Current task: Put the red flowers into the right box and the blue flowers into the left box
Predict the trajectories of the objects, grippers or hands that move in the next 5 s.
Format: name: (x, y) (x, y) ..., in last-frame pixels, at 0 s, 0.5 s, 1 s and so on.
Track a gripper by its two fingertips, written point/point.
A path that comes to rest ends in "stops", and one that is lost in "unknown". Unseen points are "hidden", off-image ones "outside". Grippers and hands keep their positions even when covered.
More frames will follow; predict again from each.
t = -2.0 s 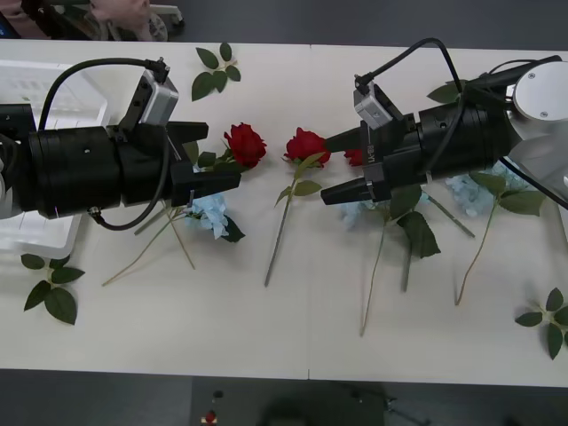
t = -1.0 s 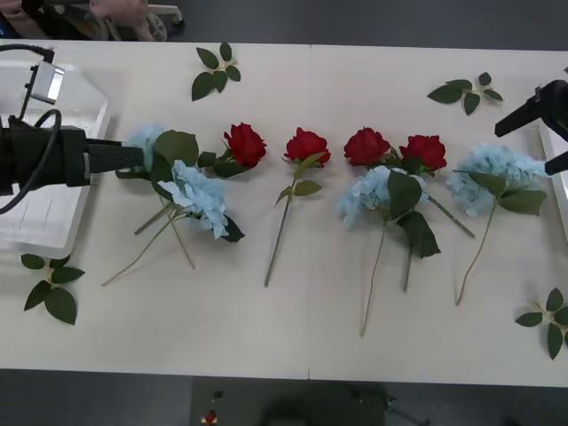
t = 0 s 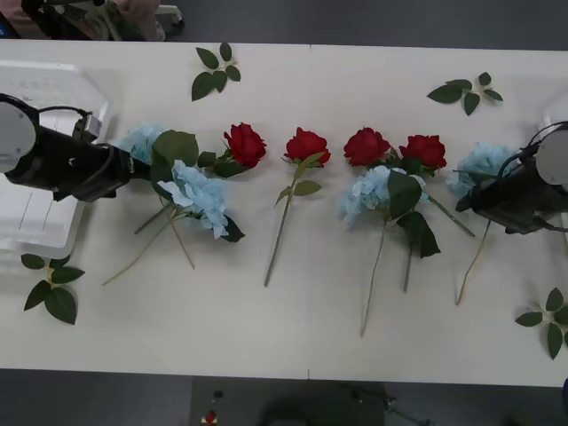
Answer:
blue hydrangea: (158, 179) (163, 179) (160, 172) (127, 149) (13, 104) (3, 149) (7, 159) stops
blue hydrangea: (183, 213) (183, 213) (183, 213) (180, 214) (168, 218) (166, 222) stops
blue hydrangea: (492, 204) (487, 197) (492, 178) (488, 132) (432, 54) (320, 26) (282, 35) (267, 35) (247, 32) (202, 29) (145, 37)
robot's left gripper: (152, 173)/(118, 191) (170, 173)/(133, 186) (165, 175)/(148, 179) (146, 153)/(145, 153) outside outside (107, 128)/(69, 113) (256, 158)/(233, 143) (289, 136)/(283, 132) (267, 117)/(267, 117) (154, 109)/(154, 109)
robot's right gripper: (462, 208)/(506, 228) (483, 199)/(492, 203) (489, 200)/(489, 200) (504, 130)/(504, 130) (419, 61)/(419, 61) (326, 32)/(326, 32) (277, 33)/(278, 33) (271, 32)/(271, 32) (260, 34)/(260, 34) (259, 32)/(260, 32) (252, 50)/(270, 52)

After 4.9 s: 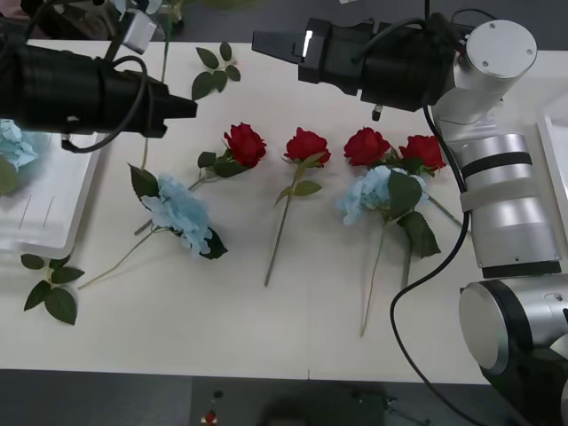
blue hydrangea: (166, 222) (166, 222) (166, 222) (166, 222) (166, 222) (166, 222) (166, 218) (105, 175) (11, 158) (28, 188) (32, 188)
blue hydrangea: (167, 27) (58, 76) (35, 124) (49, 142) stops
red rose: (399, 173) (399, 173) (399, 173) (399, 173) (400, 171) (401, 166) (399, 158) (414, 139) (448, 131) (457, 137) (457, 137)
red rose: (418, 193) (418, 193) (418, 193) (418, 193) (418, 193) (416, 189) (413, 171) (437, 142) (480, 136) (500, 167) (499, 166)
robot's left gripper: (195, 107)/(195, 107) outside outside (71, 115)/(47, 93) (137, 248)/(125, 208) (162, 256)/(148, 217) (170, 253)/(165, 238) (136, 171)/(136, 171) outside outside (95, 136)/(72, 95)
robot's right gripper: (254, 35)/(270, 39) (351, 143)/(382, 153) (399, 183)/(440, 182) (407, 153)/(447, 160) (404, 179)/(444, 177) (402, 172)/(416, 173) (404, 165)/(404, 165) (435, 104)/(436, 104) (469, 116)/(476, 117) (448, 132)/(480, 132) (477, 155)/(510, 165)

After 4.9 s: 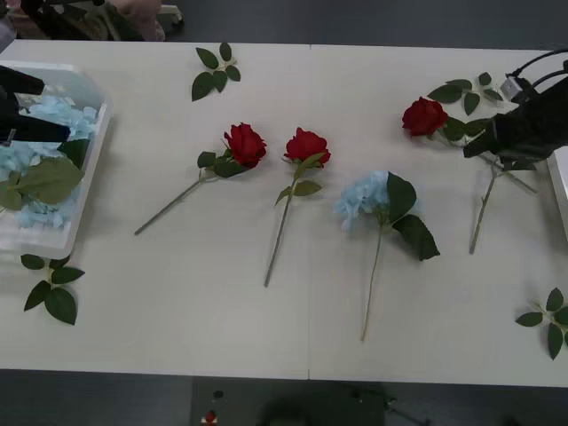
red rose: (215, 169) (215, 169) (215, 169) (215, 170) (217, 154) (301, 60) (324, 52) (348, 44) stops
red rose: (500, 167) (496, 165) (492, 162) (484, 159) (481, 157) hidden hidden hidden hidden hidden hidden
robot's left gripper: (66, 131)/(44, 90) (206, 168)/(185, 131) (228, 172)/(208, 138) (234, 187)/(222, 164) (230, 149)/(230, 149) (304, 38)/(304, 38) (363, 0)/(363, 1) stops
robot's right gripper: (468, 153)/(500, 159) (493, 157)/(528, 168) (479, 170)/(514, 177) (465, 177)/(476, 180) (471, 177)/(471, 177) outside outside outside outside (491, 110)/(511, 109) (387, 141)/(405, 140)

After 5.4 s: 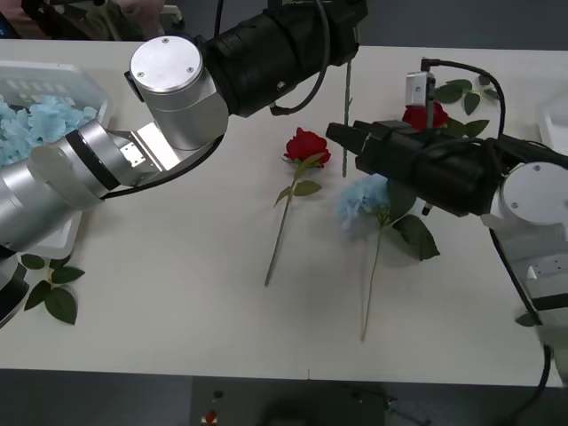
red rose: (348, 44) (355, 47) (362, 49) (401, 53) (536, 58) hidden hidden hidden hidden hidden hidden
red rose: (297, 186) (297, 186) (297, 186) (297, 186) (297, 186) (297, 186) (296, 186) (303, 154) (334, 68) (362, 10) (367, 8)
robot's left gripper: (364, 1)/(363, 1) (364, 1)/(363, 1) outside (297, 30)/(263, 16) (251, 212)/(231, 181) (299, 209)/(273, 183) (295, 209)/(287, 197) (290, 189)/(290, 189) (333, 21)/(333, 21) outside outside
robot's right gripper: (329, 126)/(351, 125) (298, 125)/(301, 125) (302, 125)/(302, 125) (356, 141)/(356, 141) (565, 153)/(566, 153) outside outside outside (524, 151)/(557, 133) (432, 146)/(460, 132) (433, 115)/(458, 106)

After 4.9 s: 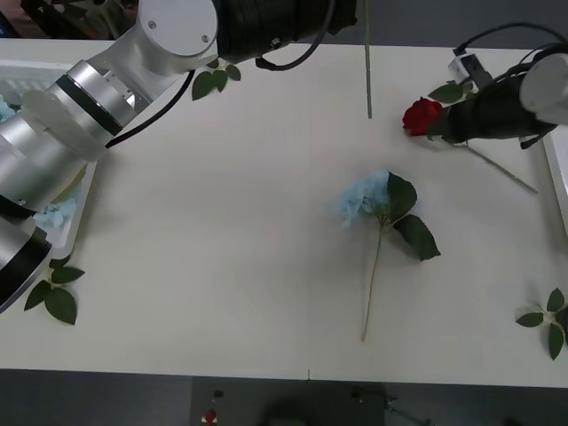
red rose: (367, 9) (369, 5) (370, 5) (369, 5) (364, 6) (356, 6) (349, 7) (349, 9) (490, 67) hidden hidden
robot's left gripper: outside outside outside outside outside outside outside outside (358, 18)/(318, 12) (259, 190)/(238, 152) (251, 186)/(231, 130)
robot's right gripper: (431, 130)/(458, 120) (481, 106)/(497, 103) (440, 104)/(453, 102) (386, 68)/(400, 66) (345, 57)/(363, 52) (317, 57)/(320, 56) (311, 50)/(312, 50) (317, 54)/(318, 54) (497, 136)/(498, 136) outside outside

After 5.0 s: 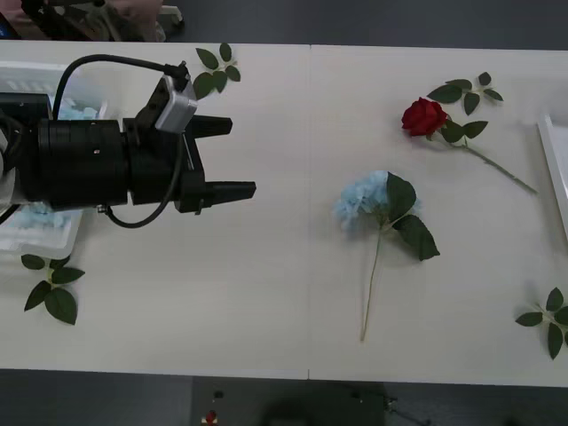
red rose: (457, 137) (457, 137) (457, 137) (457, 137) (457, 137) (457, 138) (455, 143) (466, 156) (509, 182) stops
robot's left gripper: (251, 186)/(231, 130) (251, 203)/(233, 147) stops
robot's right gripper: outside outside (472, 144)/(501, 128) (423, 138)/(452, 126) (433, 144)/(460, 129) (435, 146)/(457, 132) (444, 142)/(444, 142) (452, 162)/(453, 162) (518, 161)/(527, 160) (532, 197)/(561, 184) (510, 195)/(537, 181)

